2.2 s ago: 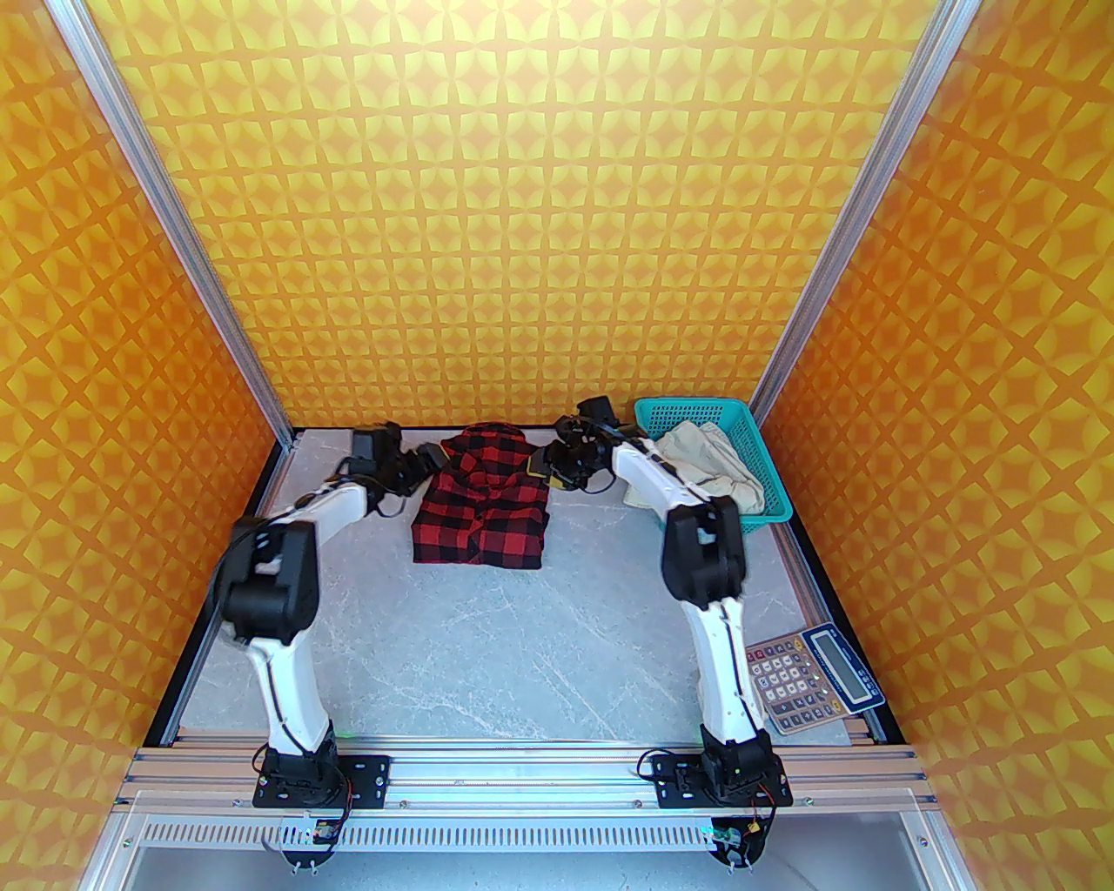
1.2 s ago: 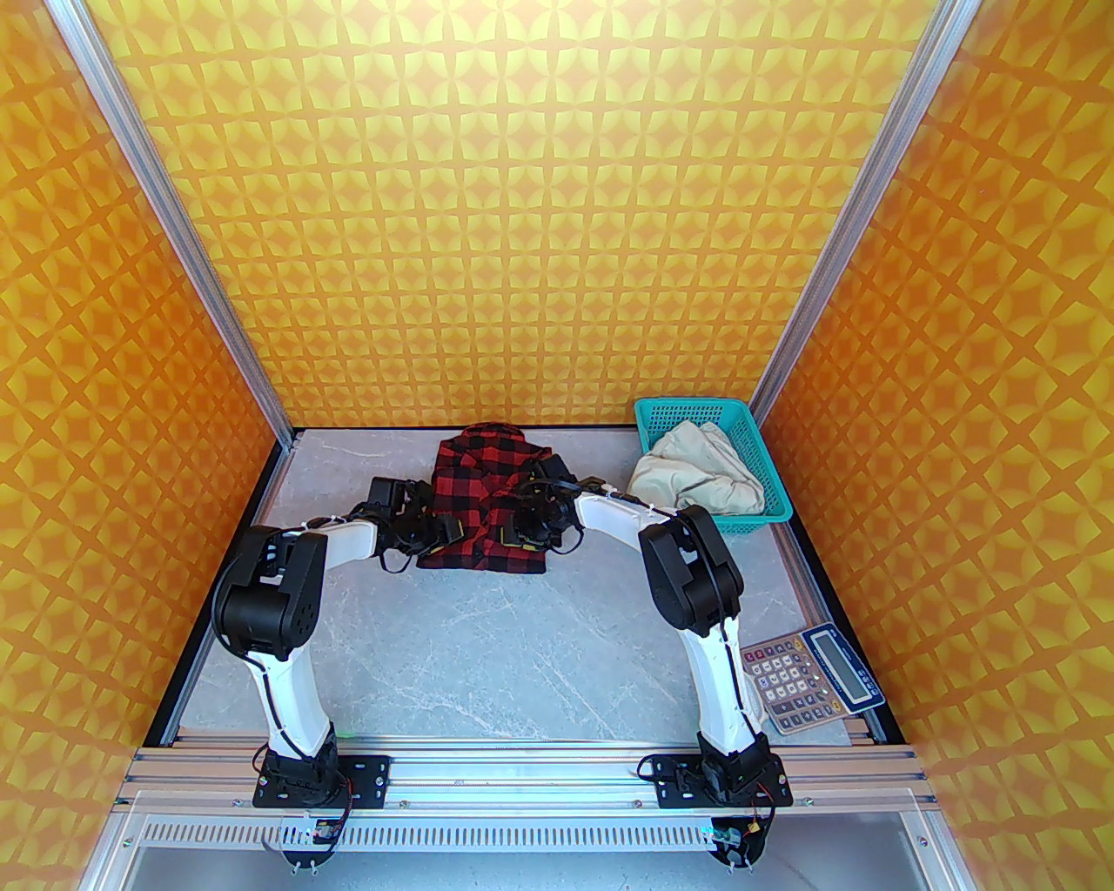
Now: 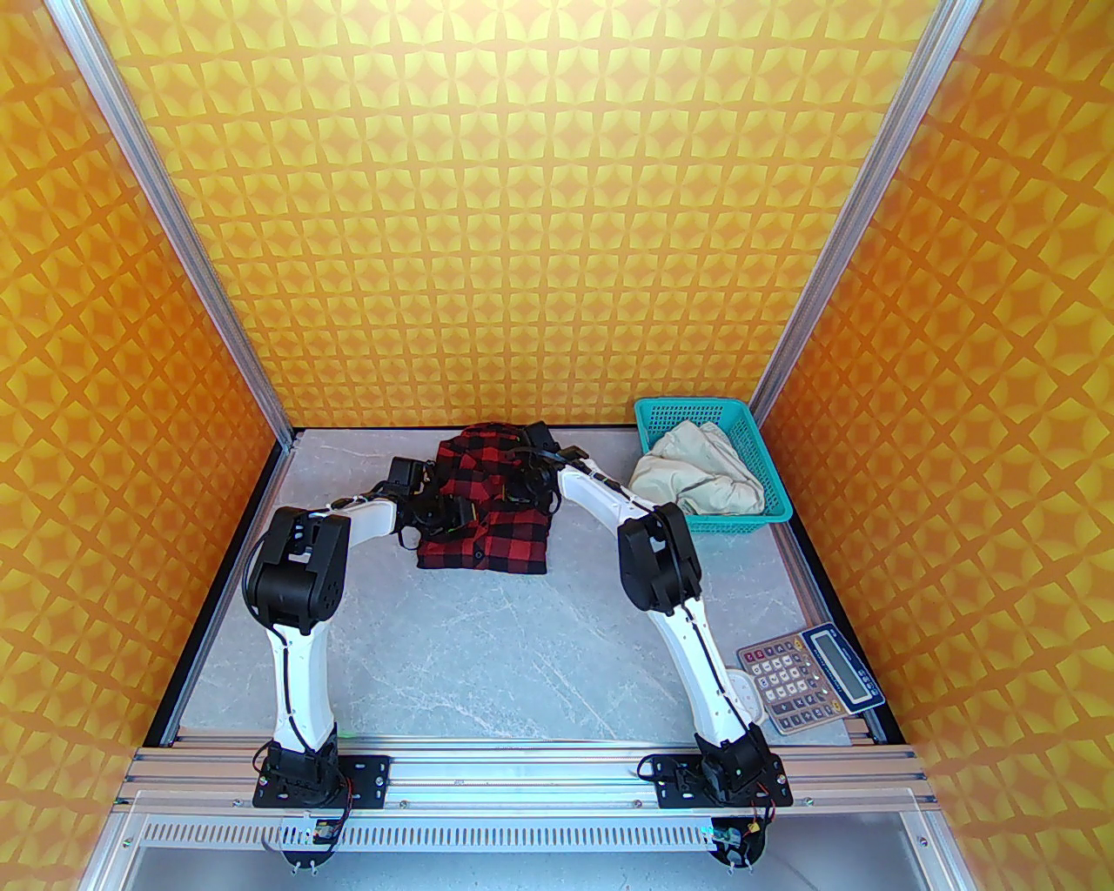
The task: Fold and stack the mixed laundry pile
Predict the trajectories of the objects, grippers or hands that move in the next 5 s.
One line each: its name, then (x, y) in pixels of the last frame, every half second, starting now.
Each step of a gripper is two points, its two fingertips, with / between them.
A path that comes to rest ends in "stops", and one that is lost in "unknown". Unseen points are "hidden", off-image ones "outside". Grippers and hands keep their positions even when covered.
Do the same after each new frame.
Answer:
red and black plaid shirt: (487, 501) (487, 501) (487, 501) (487, 501) (487, 501) (487, 499) (489, 540) (494, 531) (496, 500) (496, 528) (493, 540)
left gripper: (475, 512)/(473, 519) (475, 503)/(473, 510) (475, 492)/(473, 499) (435, 536)/(433, 543) (430, 550)/(404, 580) (432, 548)/(426, 559) (430, 593)/(426, 600) (430, 553)/(428, 560) (438, 514)/(436, 521) (436, 552)/(434, 559) (435, 542)/(433, 549)
right gripper: (507, 491)/(510, 498) (508, 484)/(511, 491) (510, 475)/(512, 482) (524, 533)/(527, 541) (527, 550)/(555, 583) (524, 543)/(529, 553) (538, 588)/(543, 597) (550, 545)/(552, 553) (550, 514)/(553, 523) (555, 552)/(558, 560) (549, 537)/(552, 545)

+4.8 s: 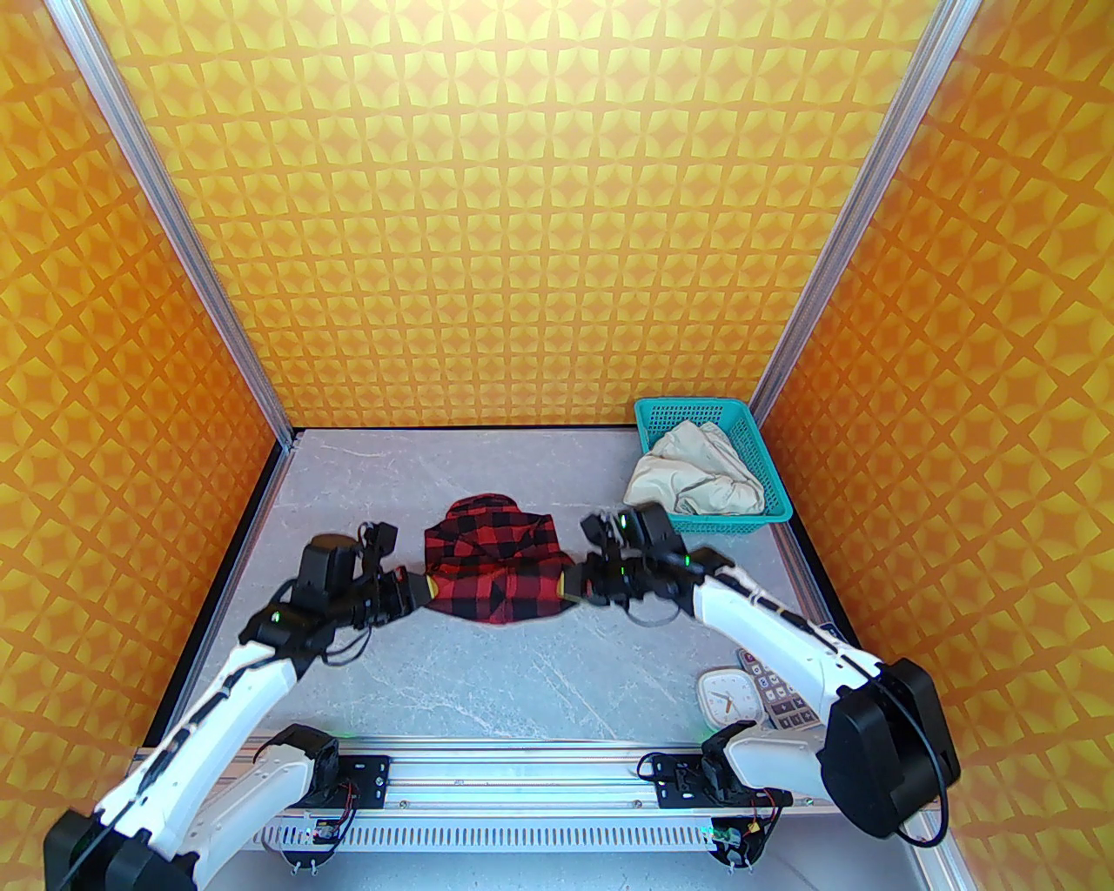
red and black plaid shirt: (496, 560) (487, 520) (483, 503) (484, 498) (484, 497) (484, 496) (484, 496) (483, 494) (483, 497) (485, 505) (493, 515)
left gripper: (435, 586)/(433, 593) (434, 500)/(431, 508) (427, 459)/(417, 477) (432, 446)/(420, 468) (459, 459)/(456, 467) (491, 487)/(486, 494) (531, 521)/(518, 529) (541, 527)/(525, 539) (537, 527)/(521, 540) (537, 535)/(522, 546) (541, 541)/(527, 552)
right gripper: (560, 583)/(562, 590) (535, 495)/(540, 507) (524, 461)/(537, 482) (521, 454)/(536, 474) (516, 463)/(521, 471) (534, 481)/(539, 491) (569, 509)/(575, 521) (580, 520)/(596, 543) (568, 520)/(589, 550) (551, 519)/(568, 550) (545, 515)/(555, 534)

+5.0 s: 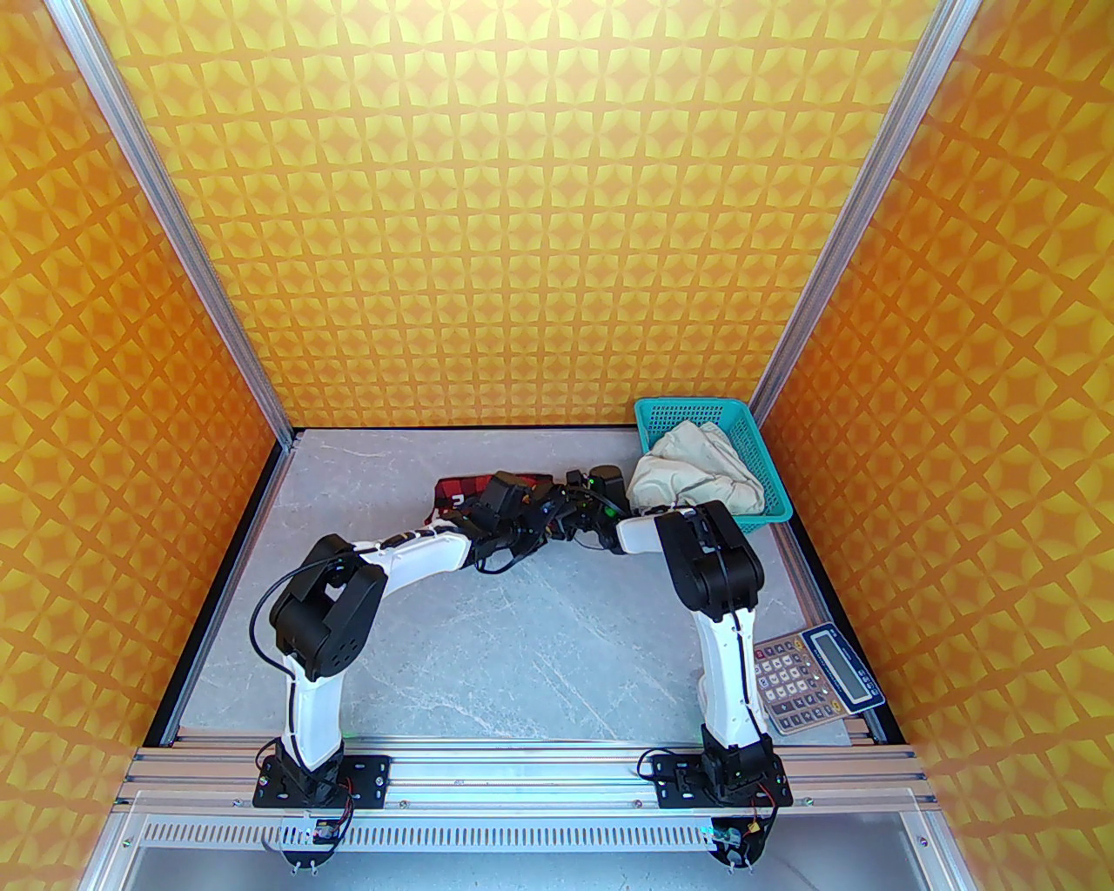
red and black plaid shirt: (493, 515) (503, 531) (524, 533) (523, 533) (522, 534) (491, 566) (471, 581) (471, 573) (470, 564) stops
left gripper: (541, 541)/(527, 552) (517, 520)/(531, 538) (494, 534)/(491, 543) (479, 519)/(476, 528) (463, 505)/(461, 513) (414, 511)/(411, 520) (392, 518)/(389, 527) (411, 526)/(408, 534) (430, 534)/(428, 542) stops
right gripper: (545, 515)/(555, 534) (540, 512)/(547, 524) (555, 503)/(559, 513) (515, 513)/(520, 523) (475, 522)/(482, 533) (440, 557)/(447, 568) (436, 570)/(442, 582) (476, 552)/(480, 563) (516, 534)/(518, 543) (509, 547)/(512, 557) (490, 568)/(496, 578)

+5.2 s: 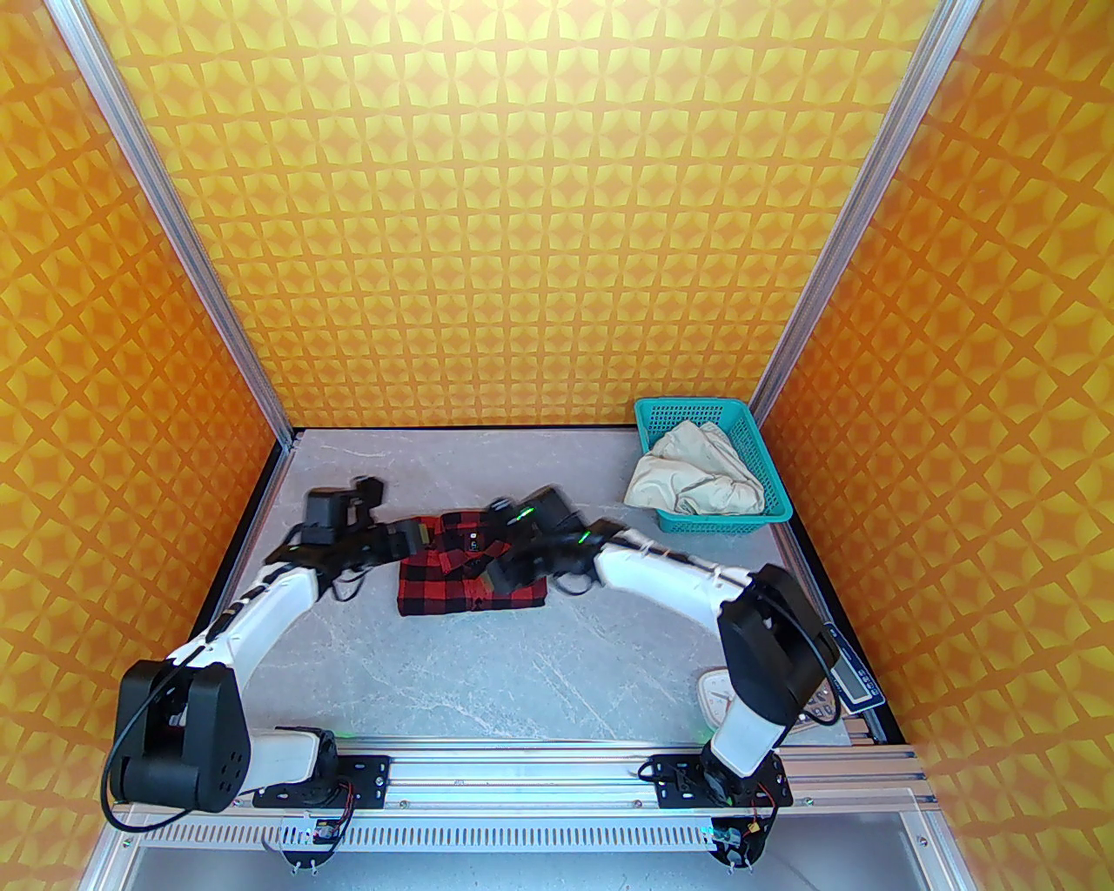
red and black plaid shirt: (470, 562) (470, 559) (472, 553) (480, 548) (475, 534) (433, 482) (370, 455) (352, 459) (333, 462) stops
left gripper: (426, 533)/(425, 540) (390, 553)/(369, 588) (397, 564)/(373, 604) (423, 562)/(395, 607) (429, 538)/(419, 551) (388, 482)/(383, 491) (336, 452)/(331, 461) (352, 435)/(348, 445) (368, 418)/(365, 428) (453, 497)/(451, 504) (460, 514)/(458, 521)
right gripper: (482, 576)/(489, 586) (439, 599)/(442, 613) (446, 590)/(449, 604) (467, 580)/(468, 597) (475, 574)/(474, 593) (512, 547)/(499, 568) (596, 517)/(575, 530) (634, 490)/(624, 502) (671, 463)/(673, 474) (697, 468)/(709, 480) (694, 449)/(700, 457)

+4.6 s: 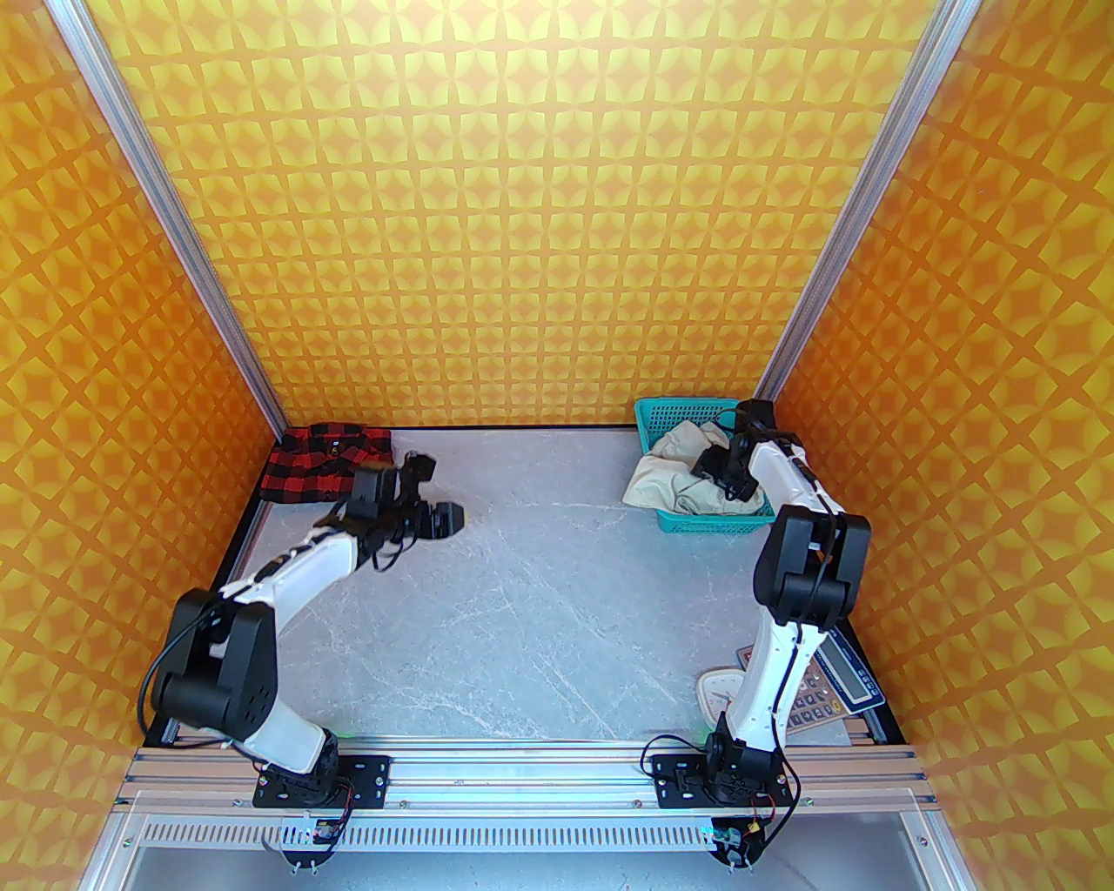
beige drawstring shorts: (693, 473) (684, 473) (580, 557) (518, 605) (520, 602) (525, 593) (538, 570) (541, 602) stops
left gripper: (463, 515)/(461, 522) (460, 513)/(458, 520) (452, 522)/(451, 530) (460, 543)/(459, 551) (498, 555)/(496, 565) (517, 524)/(514, 534) (491, 486)/(489, 495) (480, 486)/(479, 494) (484, 592)/(482, 600) (491, 682)/(486, 694) (496, 700)/(490, 710)
right gripper: (693, 468)/(701, 477) (694, 444)/(700, 452) (575, 518)/(579, 526) (546, 564)/(549, 574) (610, 573)/(614, 585) (618, 558)/(624, 571) (641, 500)/(644, 510) (602, 491)/(606, 499) (625, 573)/(628, 583) (620, 620)/(639, 642) (622, 620)/(636, 638)

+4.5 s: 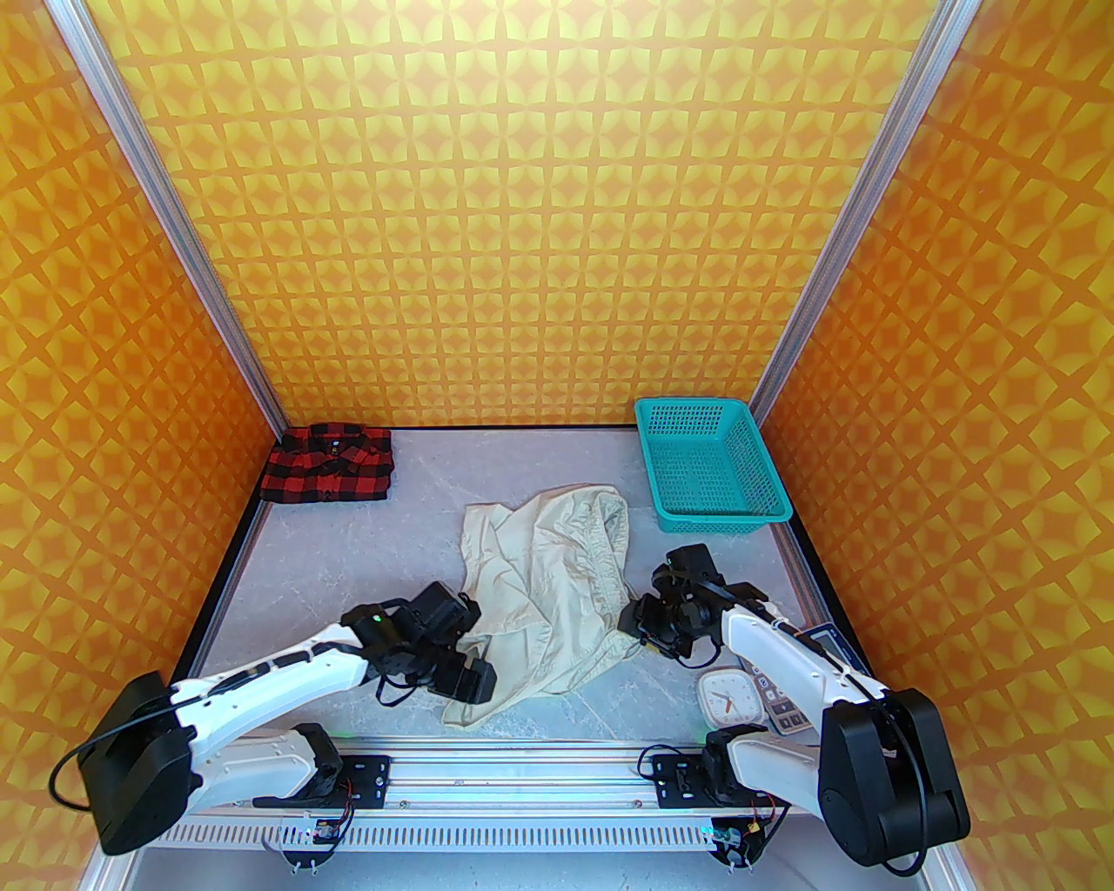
beige drawstring shorts: (543, 602) (542, 601) (542, 600) (543, 593) (551, 565) (554, 531) (540, 472) (525, 412) (522, 442) (522, 494) (522, 546)
left gripper: (491, 682)/(486, 694) (496, 700)/(490, 710) (501, 717)/(494, 725) (493, 707)/(487, 714) (434, 588)/(431, 596) (378, 477)/(378, 486) (337, 402)/(339, 412) (295, 327)/(299, 337) (336, 355)/(338, 365) (398, 410)/(398, 419) (460, 465)/(458, 473)
right gripper: (620, 620)/(639, 642) (622, 620)/(636, 638) (623, 620)/(634, 635) (633, 609)/(639, 621) (671, 558)/(675, 569) (701, 503)/(703, 513) (701, 432)/(701, 442) (700, 361)/(698, 371) (665, 390)/(665, 400) (621, 445)/(623, 454) (578, 499)/(581, 508)

